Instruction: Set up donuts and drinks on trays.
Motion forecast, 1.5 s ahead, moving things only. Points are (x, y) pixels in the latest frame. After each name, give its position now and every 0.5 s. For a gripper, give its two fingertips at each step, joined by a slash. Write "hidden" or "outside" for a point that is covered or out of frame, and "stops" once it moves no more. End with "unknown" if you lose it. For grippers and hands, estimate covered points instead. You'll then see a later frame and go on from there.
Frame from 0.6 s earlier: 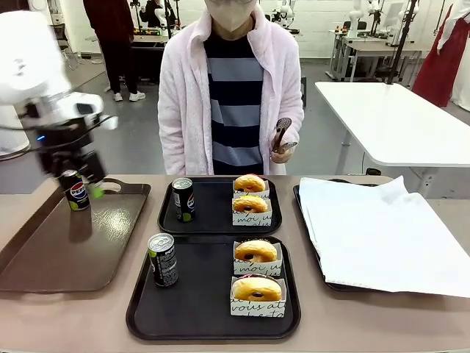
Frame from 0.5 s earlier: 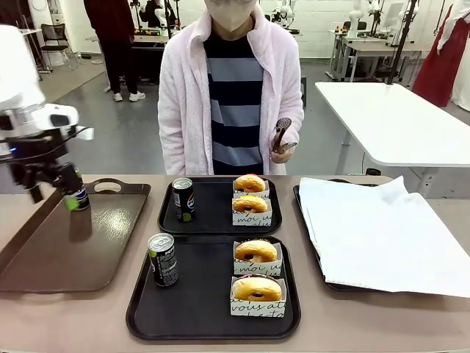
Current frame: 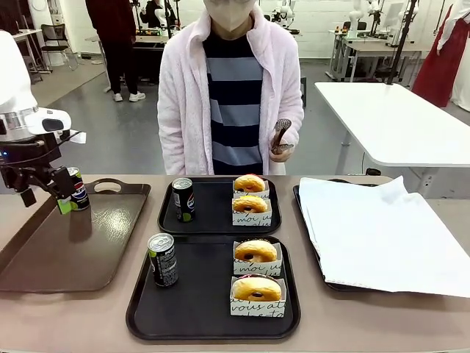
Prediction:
robot's left gripper: (64, 212)/(32, 206) (57, 204)/(35, 209) outside outside

